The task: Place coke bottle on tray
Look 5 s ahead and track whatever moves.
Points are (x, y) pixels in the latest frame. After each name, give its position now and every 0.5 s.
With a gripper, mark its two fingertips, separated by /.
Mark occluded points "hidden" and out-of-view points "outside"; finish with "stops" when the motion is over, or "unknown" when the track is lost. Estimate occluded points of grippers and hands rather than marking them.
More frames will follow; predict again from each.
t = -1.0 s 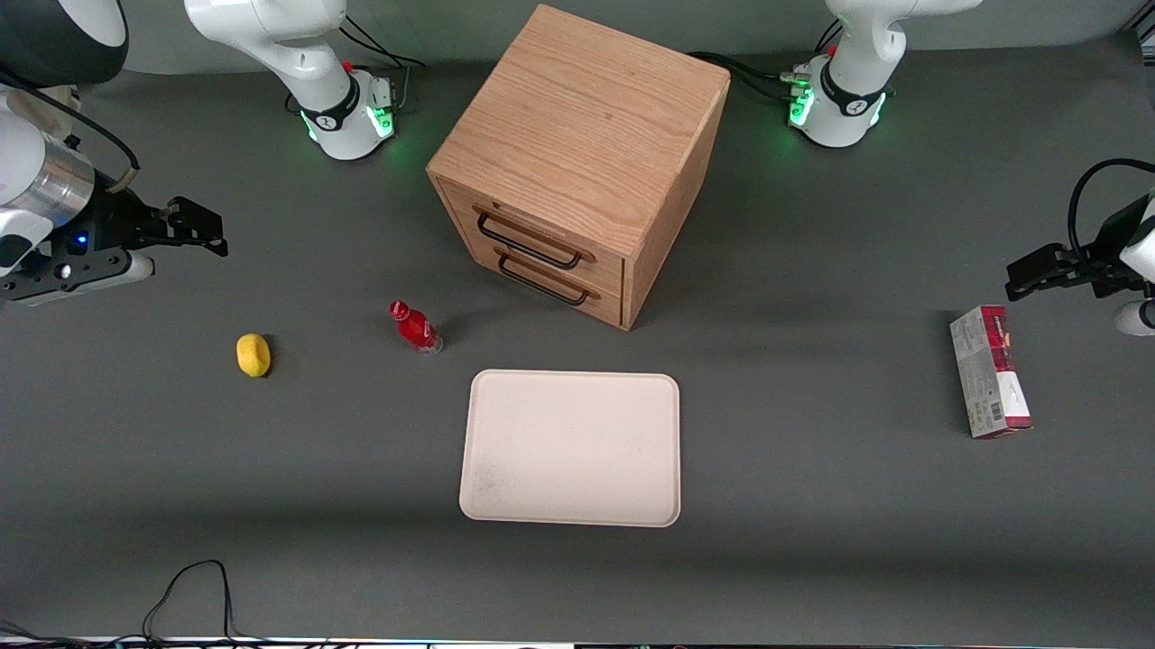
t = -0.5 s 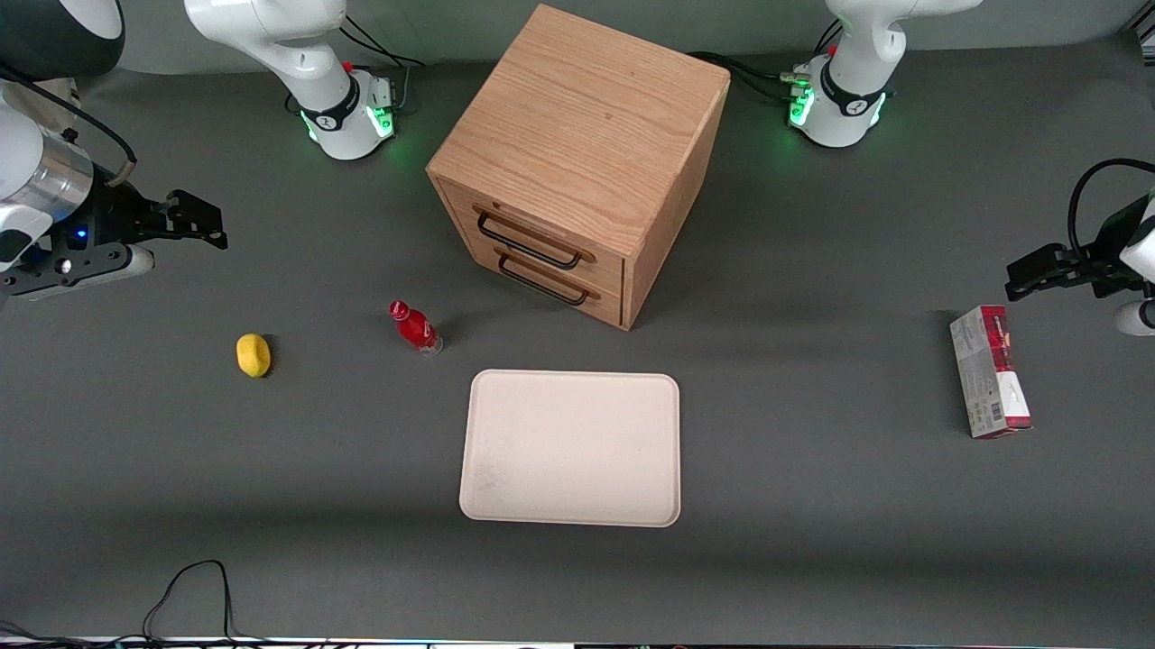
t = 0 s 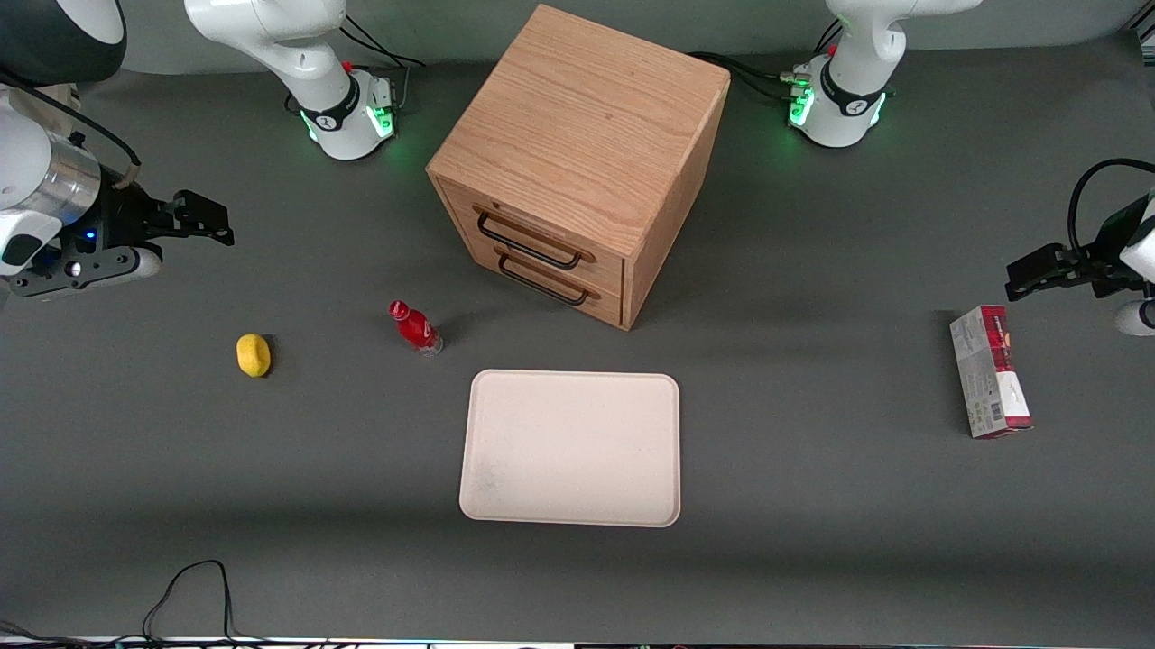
gripper: (164, 255)/(230, 239) (211, 248)/(278, 235) (286, 227)/(357, 218) (288, 230)/(358, 223) (320, 265)/(383, 260) (357, 297)/(412, 293) (371, 306)/(422, 303) (376, 311)/(426, 308) (377, 313)/(426, 310) (391, 314)/(417, 313) (395, 315)/(411, 313)

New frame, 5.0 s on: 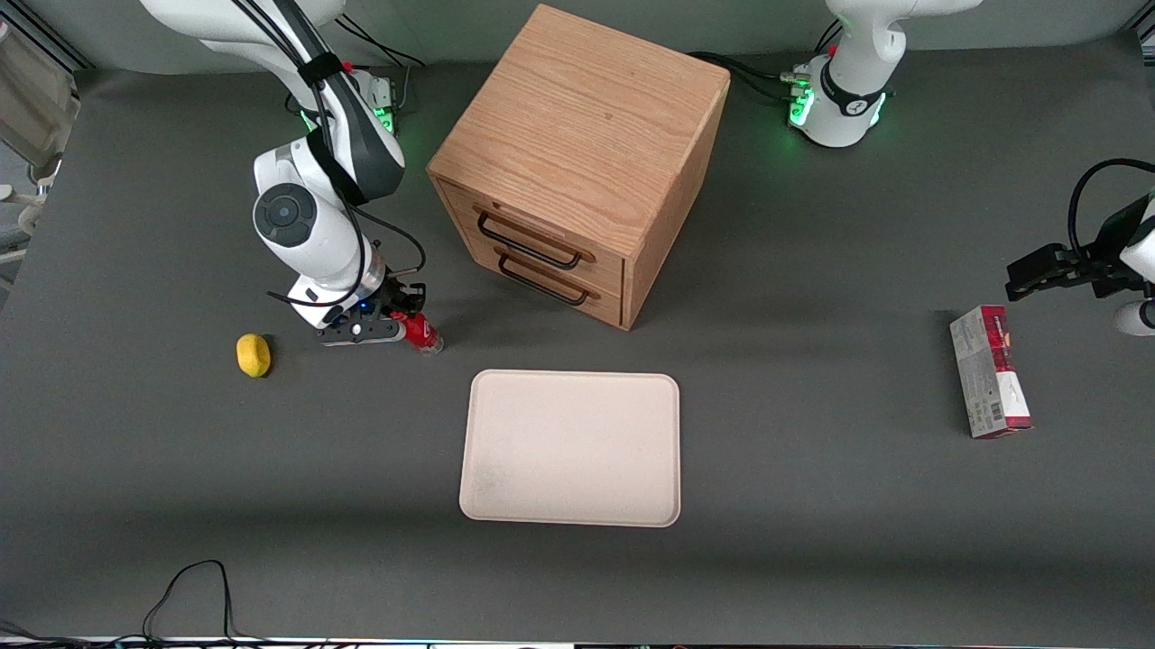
red coke bottle: (415, 328) (386, 322) (324, 306) (327, 332) (398, 392) (466, 452) (478, 467) stops
gripper: (395, 315)/(411, 313) (358, 306)/(377, 305) (276, 272)/(299, 272) (270, 303)/(294, 302) (390, 386)/(411, 388) (451, 435)/(469, 439) (459, 450)/(477, 454) (450, 450)/(484, 457) (438, 448)/(492, 458) (429, 437)/(484, 447) (327, 384)/(388, 385)

